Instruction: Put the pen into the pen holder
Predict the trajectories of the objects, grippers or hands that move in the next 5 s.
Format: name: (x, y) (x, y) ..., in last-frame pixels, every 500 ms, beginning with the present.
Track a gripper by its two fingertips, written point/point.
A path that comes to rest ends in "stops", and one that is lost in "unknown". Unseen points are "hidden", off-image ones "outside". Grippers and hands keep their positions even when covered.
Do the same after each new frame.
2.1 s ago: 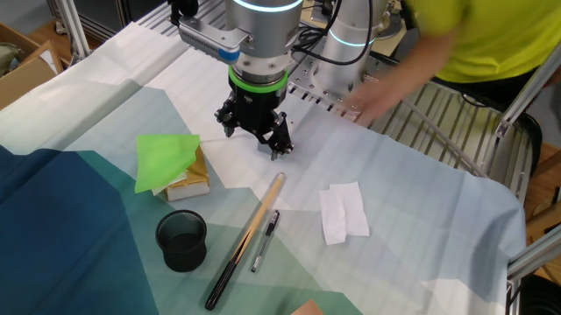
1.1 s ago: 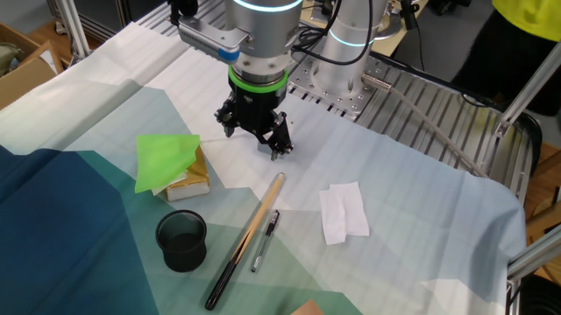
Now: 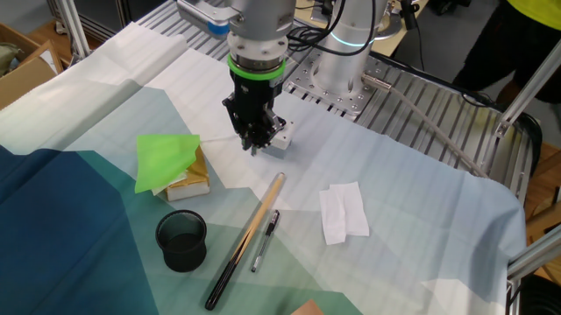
gripper: (257, 155)/(247, 147) (252, 152)/(252, 152) (255, 157)/(255, 157) (261, 171)/(261, 171) (257, 185)/(257, 185) (260, 199)/(260, 199) (267, 209)/(267, 209) (270, 213)/(270, 213) (271, 212)/(271, 212) (277, 206)/(277, 206) (278, 207)/(278, 207)

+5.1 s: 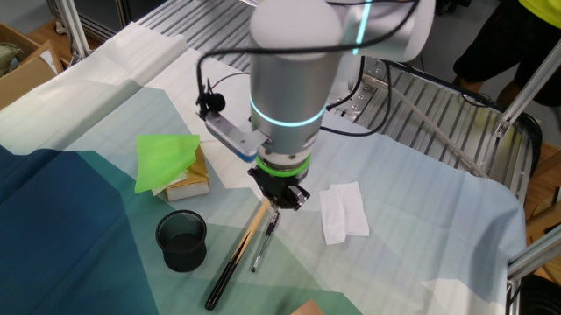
gripper: (278, 206)/(278, 206) (278, 207)/(278, 207) (278, 207)/(278, 207) (278, 209)/(278, 209) (279, 217)/(279, 217) (278, 223)/(278, 223) (274, 223)/(274, 223) (276, 224)/(271, 221) (282, 229)/(265, 221) (280, 226)/(272, 222) (279, 228)/(271, 225)

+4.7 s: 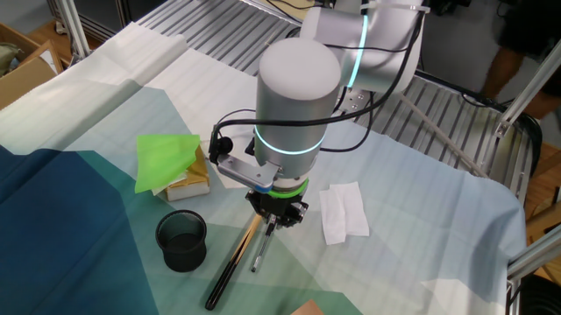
clear pen with black cap: (266, 241) (266, 241) (266, 241) (266, 241) (266, 241) (266, 241) (265, 241) (264, 240) (264, 237) (264, 233) (263, 227)
gripper: (280, 226)/(272, 222) (279, 229)/(271, 225) (278, 229)/(270, 226) (276, 231)/(268, 228) (278, 229)/(270, 226) (279, 226)/(271, 222) (279, 226)/(271, 223) (277, 226)/(273, 224) (278, 225)/(274, 223) (281, 218)/(277, 216) (282, 210)/(278, 208)

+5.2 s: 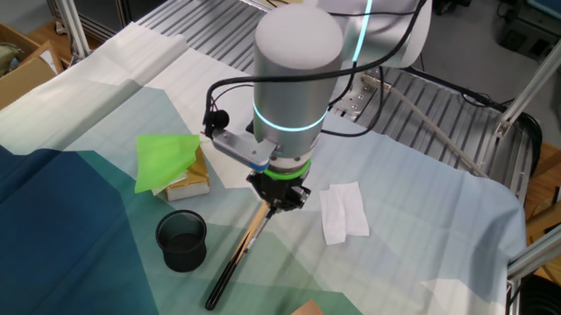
clear pen with black cap: (262, 225) (257, 226) (251, 226) (247, 224) (239, 221) (231, 218) (221, 213) (211, 209) (202, 207) (201, 210) (197, 213)
gripper: (280, 210)/(275, 208) (272, 210)/(268, 208) (270, 207)/(266, 205) (267, 205)/(262, 203) (258, 203)/(253, 200) (251, 199)/(247, 196) (240, 196)/(236, 193) (234, 191)/(230, 188) (229, 189)/(225, 186) (227, 191)/(223, 187) (224, 193)/(221, 190)

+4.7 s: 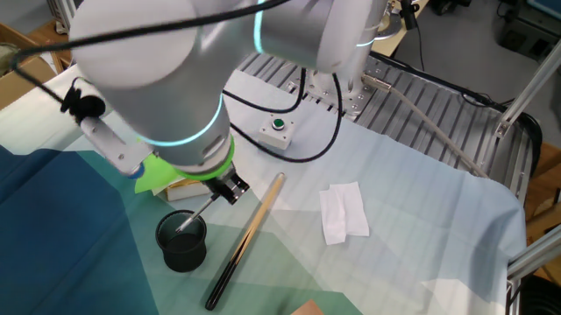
clear pen with black cap: (200, 211) (195, 215) (194, 216) (192, 218) (190, 221) (190, 223) (190, 225) (190, 226) (189, 228) stops
gripper: (228, 190)/(224, 187) (224, 194)/(220, 190) (223, 193)/(220, 189) (218, 199)/(214, 195) (218, 200)/(215, 196) (216, 203)/(212, 200) (216, 204)/(213, 201) (214, 207)/(211, 203) stops

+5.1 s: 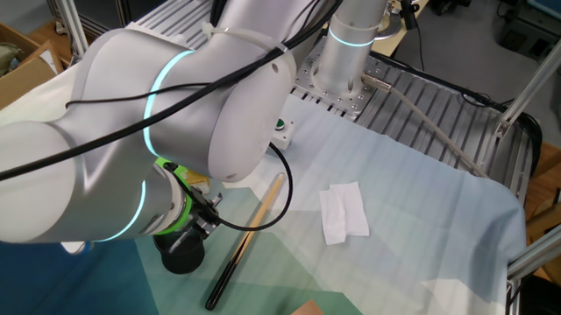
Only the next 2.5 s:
gripper: (213, 210)/(210, 207) (218, 213)/(206, 201) (226, 204)/(199, 180) (229, 190)/(208, 175) (219, 187)/(219, 187) (222, 188)/(222, 188)

